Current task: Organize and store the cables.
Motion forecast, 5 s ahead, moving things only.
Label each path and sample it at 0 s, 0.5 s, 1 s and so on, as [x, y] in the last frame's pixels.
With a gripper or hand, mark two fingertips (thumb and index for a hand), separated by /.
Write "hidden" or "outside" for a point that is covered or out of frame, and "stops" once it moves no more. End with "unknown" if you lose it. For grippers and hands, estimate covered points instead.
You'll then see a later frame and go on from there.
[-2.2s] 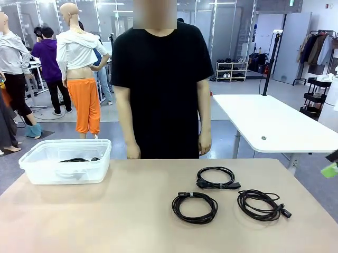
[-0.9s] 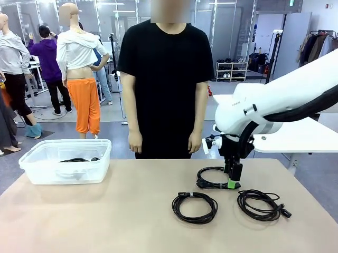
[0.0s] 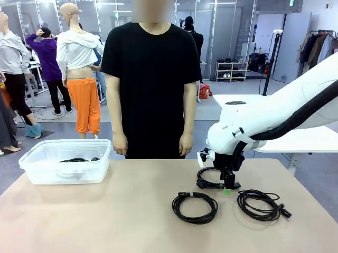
coiled black power cord: [217, 178] [217, 178] [219, 177] [220, 170] [210, 160] [177, 176] [149, 200] [144, 217] [146, 223] stops
hand on the left: [126, 154]/[123, 155] [133, 154]/[129, 155] [135, 155]/[131, 156] [138, 155]/[134, 157] [140, 155]/[136, 157] [139, 155]/[135, 157] [136, 155]/[132, 157] [129, 156]/[125, 158] [128, 157]/[124, 159] [140, 157]/[137, 159] [153, 157]/[149, 159]
hand on the right: [180, 152]/[181, 156] [184, 150]/[185, 154] [187, 150]/[187, 154] [190, 150]/[190, 154] [191, 149]/[192, 153] [191, 150]/[192, 154] [190, 150]/[190, 154] [185, 151]/[186, 154] [189, 152]/[191, 156] [209, 155]/[212, 159] [228, 159]/[233, 163]
robot's right gripper: [223, 180]/[226, 194] [222, 187]/[222, 190] [222, 186]/[222, 189] [224, 175]/[224, 177] [219, 159]/[220, 161] [172, 177]/[171, 180] [150, 207]/[149, 211] [146, 212]/[141, 225] [148, 202]/[141, 219] [185, 186]/[173, 201] [252, 174]/[238, 186]

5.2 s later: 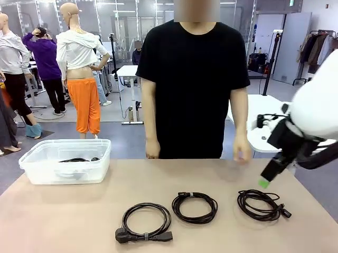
coiled black USB cable: [262, 206] [262, 206] [253, 191] [211, 151] [187, 132] [163, 112] [162, 97] [171, 99] [177, 97] [182, 95] [188, 93]
hand on the left: [158, 157]/[154, 159] [157, 152]/[154, 153] [158, 151]/[155, 152] [156, 157]/[152, 159] [160, 134]/[159, 138] [165, 111]/[166, 118] [160, 93]/[165, 100] [167, 98]/[169, 103] [174, 95]/[176, 99] [181, 93]/[183, 96] [188, 91]/[191, 92]
hand on the right: [236, 160]/[242, 164] [266, 199]/[288, 203] [257, 196]/[270, 203] [219, 155]/[223, 163] [193, 133]/[196, 141] [167, 111]/[168, 118] [170, 94]/[166, 100] [178, 95]/[174, 101] [183, 93]/[179, 99] [188, 91]/[184, 96] [193, 89]/[190, 94]
robot's left gripper: outside outside outside outside [2, 189]/[10, 171] [59, 199]/[65, 178] [104, 237]/[109, 207] [122, 238]/[124, 211] [122, 241]/[124, 212] outside/[144, 227] [147, 248]/[148, 222]
robot's right gripper: [275, 173]/[260, 185] [314, 160]/[301, 173] outside outside outside stops

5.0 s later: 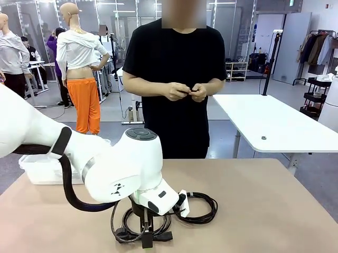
coiled black power cord: [146, 223] [146, 223] [146, 223] [146, 223] [144, 226] [139, 226] [134, 221] [129, 206] [121, 189] [98, 169] [75, 149]
coiled black USB cable: [188, 93] [184, 90] [185, 89] [207, 92] [225, 95] [231, 96] [228, 97] [206, 99] [188, 101] [187, 103] [186, 105]
hand on the left: [188, 91]/[191, 92] [184, 88]/[187, 88] [187, 87]/[190, 87] [214, 90]/[216, 91] [244, 112]/[245, 114] [255, 127]/[257, 130] [247, 127]/[250, 128] [217, 108]/[219, 111] [192, 94]/[194, 98] [190, 97]/[192, 100] [187, 99]/[189, 103]
hand on the right: [193, 89]/[190, 94] [188, 86]/[186, 91] [190, 84]/[188, 89] [214, 87]/[215, 93] [229, 91]/[234, 97] [234, 93]/[241, 99] [233, 94]/[239, 99] [213, 99]/[215, 104] [197, 103]/[195, 108] [194, 104]/[193, 109] [192, 104]/[191, 110]
robot's left gripper: [147, 248]/[148, 222] [150, 251]/[149, 226] outside/[147, 229] [147, 244]/[147, 238] [146, 243]/[146, 238] [138, 241]/[138, 236] [134, 241]/[134, 236] [135, 241]/[135, 236] [117, 198]/[118, 193] [89, 160]/[89, 157] [65, 142]/[66, 139]

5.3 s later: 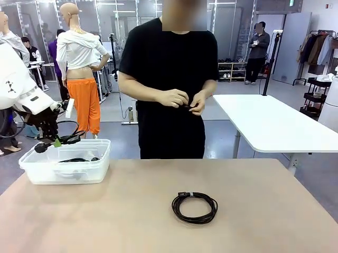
coiled black power cord: [62, 137] [65, 142] [68, 148] [69, 164] [71, 168] stops
coiled black USB cable: [185, 106] [193, 107] [200, 108] [198, 109] [192, 110] [190, 108] [191, 105] [192, 105] [192, 104] stops
small grey cable tie: [186, 107] hidden hidden hidden [192, 112] [192, 109] [193, 107] [194, 106] [193, 104] [193, 103] [192, 101]
hand on the left: [186, 100]/[187, 104] [193, 102]/[196, 110] [200, 104]/[204, 115] [198, 106]/[200, 115] [191, 106]/[192, 111] [190, 104]/[191, 110] [191, 103]/[193, 109] [192, 102]/[195, 106] [192, 101]/[194, 105] [191, 100]/[194, 103] [191, 99]/[193, 102]
hand on the right: [191, 105]/[190, 110] [198, 106]/[196, 111] [204, 108]/[203, 113] [202, 108]/[200, 112] [196, 109]/[194, 113] [194, 107]/[192, 111] [194, 105]/[193, 109] [195, 104]/[194, 109] [194, 102]/[193, 107] [194, 101]/[193, 105] [193, 99]/[192, 104]
robot's left gripper: [59, 145]/[59, 142] [60, 145]/[61, 142] [65, 155]/[66, 152] [67, 160]/[69, 152] [67, 158]/[69, 146] [66, 168]/[68, 153] [68, 163]/[69, 149] [69, 158]/[70, 144] [31, 135]/[36, 124] outside outside

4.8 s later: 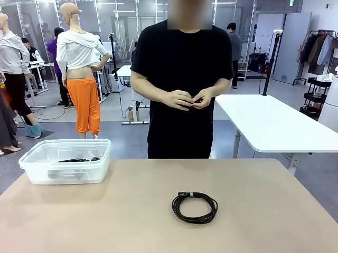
coiled black USB cable: [192, 102] [190, 100] [189, 99] [189, 99] [189, 98] [191, 94] [192, 91] [196, 94] [201, 102] [204, 111] [206, 121]
small grey cable tie: [192, 102] [191, 100] [191, 98] [191, 98] [191, 97] [192, 92] [193, 86] hidden hidden hidden hidden
hand on the left: [191, 99]/[194, 102] [190, 98]/[192, 101] [190, 96]/[191, 100] [189, 97]/[191, 99] [189, 96]/[190, 99] [190, 91]/[192, 93] [191, 86]/[194, 87] [194, 89]/[196, 92] [199, 99]/[199, 104] [198, 107]/[197, 114] [195, 116]/[193, 124]
hand on the right: [193, 100]/[192, 104] [192, 97]/[191, 102] [191, 95]/[191, 101] [191, 96]/[191, 100] [191, 95]/[191, 99] [196, 91]/[195, 95] [200, 86]/[198, 91] [204, 90]/[203, 94] [208, 99]/[209, 103] [213, 106]/[214, 112] [219, 116]/[219, 123]
robot's right gripper: outside outside [311, 154]/[307, 174] [238, 165]/[237, 182] [215, 179]/[218, 196] [208, 178]/[210, 196] [208, 178]/[210, 196] [197, 183]/[199, 199] [190, 187]/[192, 201] [191, 195]/[192, 198] [190, 194]/[190, 196]

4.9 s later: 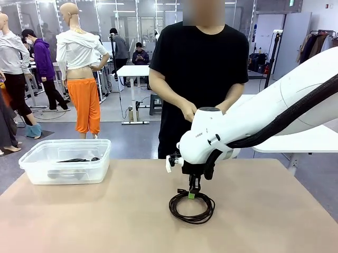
coiled black USB cable: [192, 207] [182, 198] [142, 203] [140, 211] stops
coiled black USB cable: [207, 118] [203, 134] [241, 184] [239, 195] [241, 197] [247, 203] stops
small grey cable tie: hidden hidden [229, 189] [223, 194] [225, 197] [232, 204] stops
hand on the left: [198, 114]/[195, 122] [187, 124]/[184, 131] [159, 127]/[155, 131] [162, 129]/[158, 132] [163, 129]/[159, 133] [161, 131]/[157, 133] [157, 158]/[153, 162] [161, 160]/[157, 166] [146, 158]/[143, 162] [148, 154]/[144, 156] [156, 152]/[152, 153]
hand on the right: [217, 112]/[217, 118] [228, 132]/[229, 140] [248, 180]/[260, 183] [250, 189]/[262, 193] [244, 187]/[255, 188] [246, 178]/[251, 183] [217, 143]/[217, 147] [208, 135]/[208, 140] [206, 145]/[207, 150] [203, 153]/[205, 156] [212, 156]/[214, 159]
robot's left gripper: outside outside outside outside outside outside outside outside outside outside/[7, 156] [68, 174]/[78, 151]
robot's right gripper: [191, 194]/[191, 198] [181, 185]/[180, 187] [147, 189]/[146, 191] [143, 192]/[141, 203] [144, 183]/[141, 197] [171, 176]/[165, 191] [246, 170]/[238, 185] [315, 191]/[322, 208] outside stops

